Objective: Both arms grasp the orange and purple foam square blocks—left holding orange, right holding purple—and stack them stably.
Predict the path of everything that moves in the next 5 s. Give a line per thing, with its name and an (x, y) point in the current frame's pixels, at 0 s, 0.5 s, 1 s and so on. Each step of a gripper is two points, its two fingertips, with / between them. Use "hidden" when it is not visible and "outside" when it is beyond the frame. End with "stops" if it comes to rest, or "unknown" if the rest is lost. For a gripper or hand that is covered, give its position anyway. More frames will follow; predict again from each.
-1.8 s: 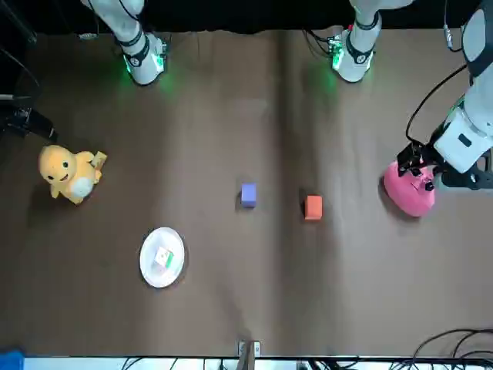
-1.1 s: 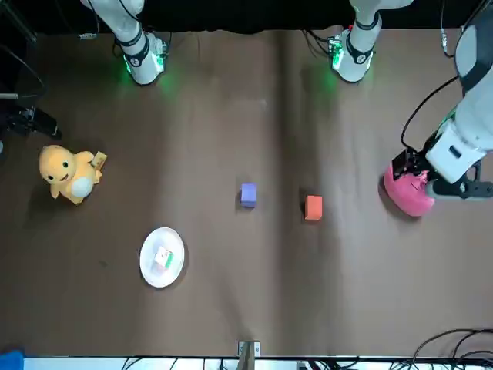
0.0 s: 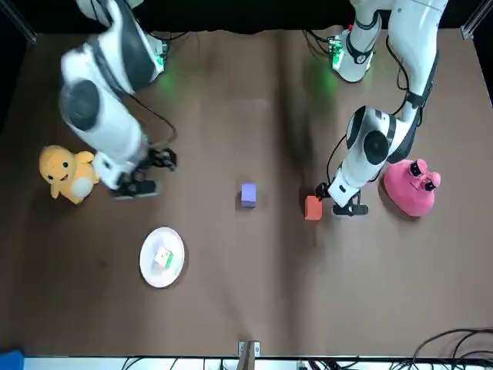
left gripper: (120, 178)/(152, 175) (168, 189)/(197, 183) (176, 183)/(203, 190) (191, 176)/(208, 193) (207, 172)/(214, 197) (226, 174)/(226, 200) (239, 176)/(237, 202) (244, 179)/(241, 205) (245, 182)/(242, 207) (246, 185)/(243, 207) (249, 189)/(247, 206)
right gripper: (330, 201)/(357, 201) (335, 200)/(359, 208) (340, 198)/(361, 214) (332, 195)/(345, 216) (326, 191)/(331, 218) (322, 189)/(323, 217) (318, 189)/(317, 219) (313, 190)/(312, 220) (310, 189)/(310, 214) stops

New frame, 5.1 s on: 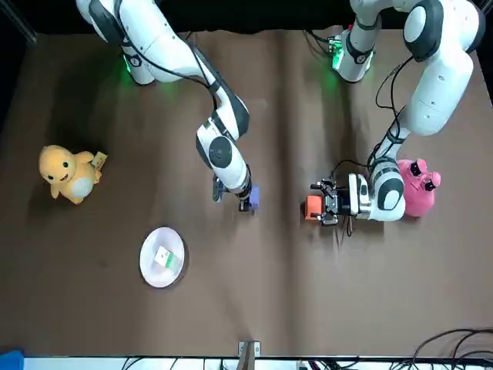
purple foam block: (251, 197) (251, 198) (251, 198) (251, 196) (255, 191) (261, 185) (263, 183) (262, 184) (259, 188) (254, 193) (253, 193)
orange foam block: (313, 208) (313, 208) (313, 207) (312, 207) (311, 207) (298, 204) (267, 197) (260, 197) stops
left gripper: (250, 190)/(248, 206) (250, 191)/(248, 207) (250, 191)/(248, 206) (250, 189)/(248, 205) (254, 184)/(252, 200) (261, 178)/(258, 193) (263, 176)/(260, 191) (262, 177)/(259, 193) (258, 181)/(256, 197) (253, 186)/(251, 201) (253, 187)/(250, 202)
right gripper: (311, 190)/(310, 216) (311, 191)/(310, 217) (309, 192)/(309, 217) (308, 194)/(307, 218) (310, 198)/(307, 216) (299, 196)/(295, 213) (268, 190)/(264, 206) (261, 189)/(257, 206) stops

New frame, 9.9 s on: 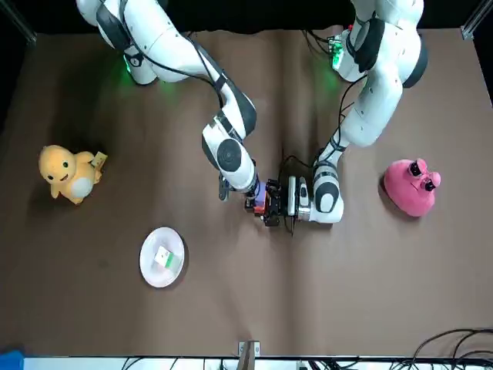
left gripper: (257, 187)/(255, 202) (256, 181)/(253, 208) (256, 180)/(252, 209) (256, 181)/(252, 210) (255, 181)/(251, 210) (253, 181)/(249, 210) (251, 180)/(247, 209) (246, 180)/(243, 210) (217, 183)/(221, 213) (170, 198)/(186, 223) (85, 215)/(115, 230)
right gripper: (258, 192)/(255, 214) (260, 192)/(258, 217) (265, 194)/(263, 221) (271, 197)/(269, 225) (279, 201)/(278, 229) (291, 205)/(289, 232) (303, 204)/(301, 236) (314, 199)/(318, 231) (343, 199)/(356, 225) (373, 198)/(400, 213) (404, 163)/(440, 167)

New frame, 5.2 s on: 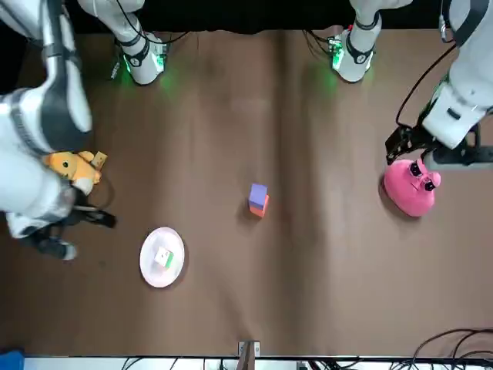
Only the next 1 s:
left gripper: (48, 221)/(83, 233) (2, 205)/(37, 205) (3, 186)/(39, 184)
right gripper: (417, 146)/(456, 145) (416, 167)/(455, 164) (418, 178)/(456, 175)

